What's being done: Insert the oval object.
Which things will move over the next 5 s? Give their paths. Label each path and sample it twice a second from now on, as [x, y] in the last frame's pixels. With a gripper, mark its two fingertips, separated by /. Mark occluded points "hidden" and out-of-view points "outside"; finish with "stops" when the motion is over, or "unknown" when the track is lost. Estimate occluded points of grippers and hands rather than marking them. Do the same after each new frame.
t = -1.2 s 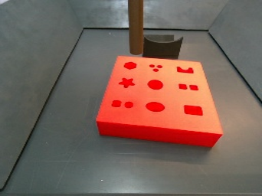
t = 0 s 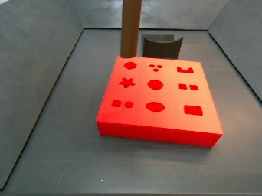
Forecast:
brown oval peg: [131, 20] [129, 21] [129, 18] [130, 17] [138, 17] [153, 18] [166, 17] [168, 26] [163, 38] [156, 48] [162, 50]
gripper: outside outside outside outside outside outside outside outside [161, 8]/outside [155, 31]/[162, 20] [162, 37]/[167, 26]

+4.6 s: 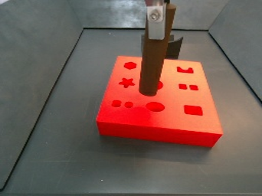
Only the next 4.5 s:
brown oval peg: [155, 50] [164, 50] [170, 54] [165, 66] [164, 67] [162, 68] [162, 69] [161, 71] [155, 81] [154, 97]
gripper: [155, 36]/[161, 25] [164, 37]/[169, 26] [173, 38]/[175, 29] [168, 55]/[170, 44] [171, 60]/[173, 49] [164, 58]/[166, 47] [167, 61]/[168, 50] [160, 62]/[162, 51] [155, 73]/[157, 61] [153, 91]/[155, 77]

